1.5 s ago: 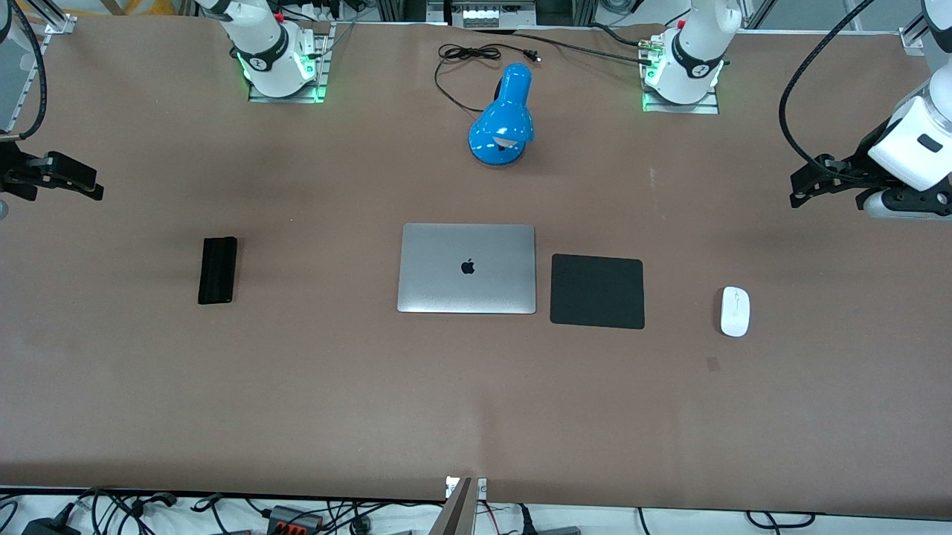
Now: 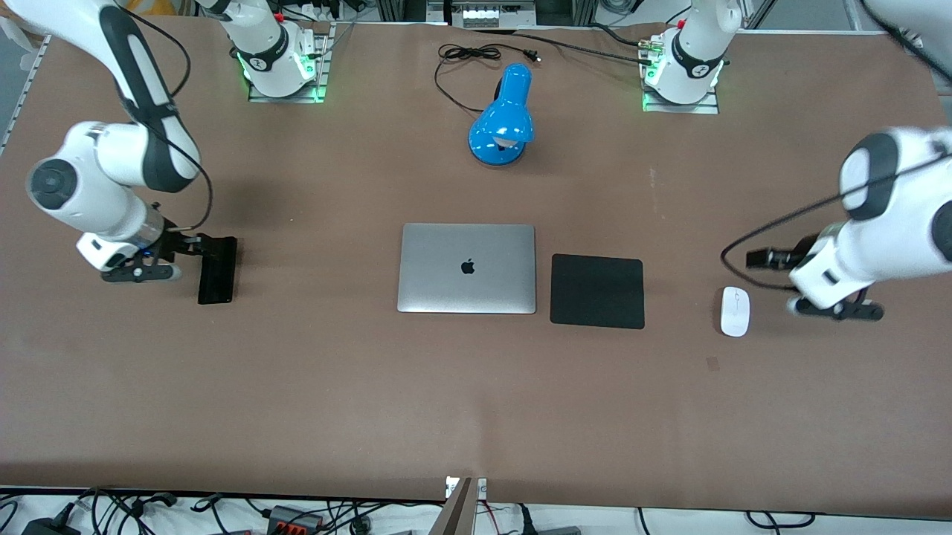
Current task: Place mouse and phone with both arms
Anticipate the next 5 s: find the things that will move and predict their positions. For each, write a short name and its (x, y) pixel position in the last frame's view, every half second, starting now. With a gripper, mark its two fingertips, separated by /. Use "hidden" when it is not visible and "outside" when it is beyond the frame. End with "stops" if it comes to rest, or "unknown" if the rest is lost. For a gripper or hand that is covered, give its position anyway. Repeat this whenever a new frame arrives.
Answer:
black phone: (217, 270) (217, 270) (218, 271) (224, 273) (231, 275) (263, 276) (320, 275) (353, 275) stops
white computer mouse: (735, 311) (735, 311) (735, 310) (737, 307) (739, 305) (709, 302) (650, 301) hidden hidden (605, 296) (605, 296)
robot's left gripper: (750, 265)/(798, 269) (724, 305)/(766, 312) (716, 313)/(756, 322) (719, 312)/(744, 318) (735, 309)/(762, 315) (678, 302)/(706, 303) (609, 299)/(635, 298) (593, 302)/(618, 301) (591, 306)/(630, 304) (663, 301)/(714, 296) (755, 270)/(810, 274)
robot's right gripper: (174, 259)/(215, 257) (194, 265)/(232, 261) (200, 266)/(237, 262) (203, 267)/(233, 263) (198, 272)/(230, 269) (263, 262)/(296, 260) (329, 268)/(360, 266) (337, 269)/(369, 269) (252, 278)/(296, 282) (93, 246)/(146, 257) (55, 201)/(113, 210)

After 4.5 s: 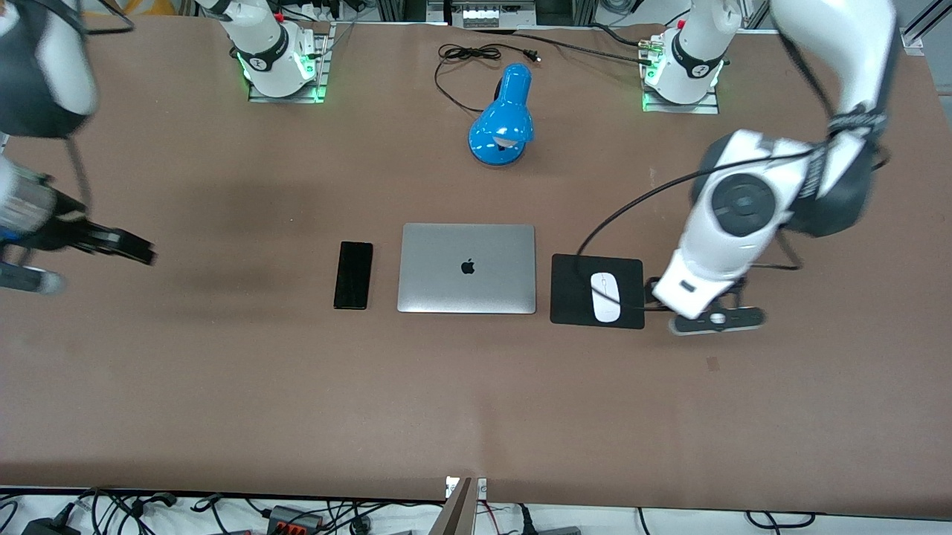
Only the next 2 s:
robot's left gripper: (659, 302)/(709, 297) (751, 273)/(807, 276) (778, 216)/(838, 225) (792, 206)/(854, 211) (791, 195)/(852, 200)
robot's right gripper: (99, 249)/(151, 259) (55, 201)/(113, 211) (55, 199)/(115, 203) stops

